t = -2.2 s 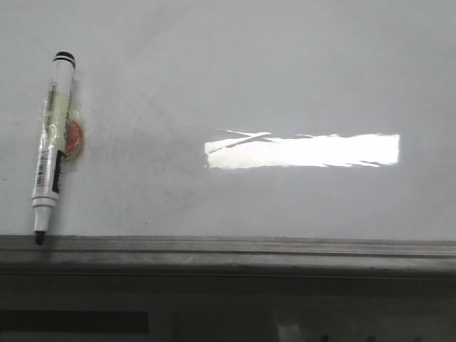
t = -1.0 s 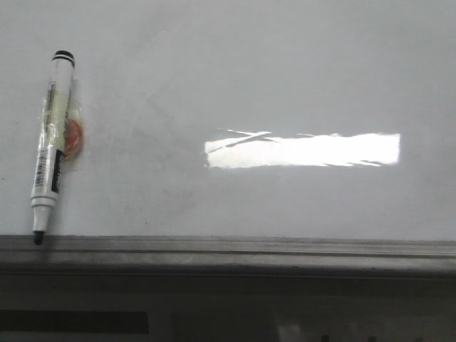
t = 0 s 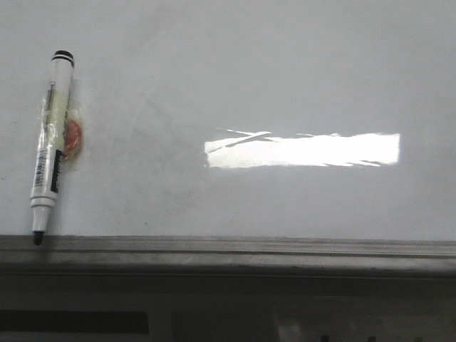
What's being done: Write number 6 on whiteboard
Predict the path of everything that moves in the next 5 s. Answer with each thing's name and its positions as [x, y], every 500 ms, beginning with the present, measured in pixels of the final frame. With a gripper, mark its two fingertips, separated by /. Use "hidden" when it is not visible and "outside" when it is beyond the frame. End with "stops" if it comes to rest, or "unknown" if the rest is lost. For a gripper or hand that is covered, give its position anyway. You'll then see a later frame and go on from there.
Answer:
white marker with taped red magnet: [53, 145] [53, 145] [53, 145] [53, 145] [53, 145] [53, 145] [54, 145] [63, 142] [81, 142] [107, 138] [149, 109]
left gripper: outside outside outside outside outside [45, 140]/[21, 132] [74, 167]/[40, 158] [91, 164]/[56, 154] [93, 171]/[67, 161] [112, 180]/[87, 163] [143, 173]/[117, 144]

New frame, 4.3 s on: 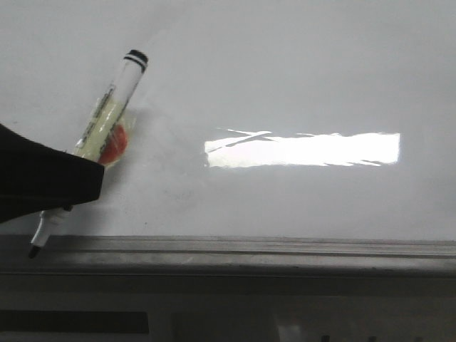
white marker with taped red magnet: [90, 150] [133, 120] [175, 91] [175, 90] [172, 92] [186, 91] [242, 56] [256, 15] [240, 30] [225, 46] [175, 67]
left gripper: [100, 182]/[75, 171] [131, 176]/[105, 151] [162, 169]/[135, 132] [165, 162]/[135, 124] [168, 165]/[135, 118] [144, 137]/[111, 92] [68, 59]/[39, 36] [46, 34]/[20, 15] [55, 58]/[24, 34] [64, 83]/[29, 53] [124, 147]/[85, 99]
right gripper: outside outside [367, 97]/[435, 96] [152, 75]/[232, 68] [144, 70]/[227, 63] [161, 67]/[239, 62] [226, 38]/[284, 37] [242, 3]/[294, 3] [227, 11]/[281, 12] [212, 20]/[268, 21] [162, 27]/[230, 27]

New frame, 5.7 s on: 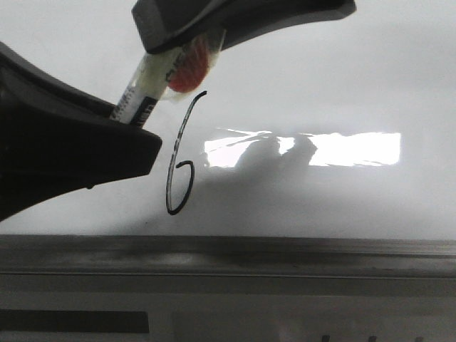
white marker with taped red magnet: [152, 72] [144, 70] [80, 119] [81, 143] stops
left gripper: [154, 155]/[120, 125] [143, 155]/[109, 128] [95, 180]/[61, 130] [108, 194]/[76, 127] [108, 151]/[55, 140] outside outside outside outside outside outside
right gripper: [142, 32]/[215, 33] [130, 26]/[205, 36] [141, 15]/[225, 30] [139, 11]/[224, 28] [139, 8]/[223, 27] outside outside outside outside outside outside

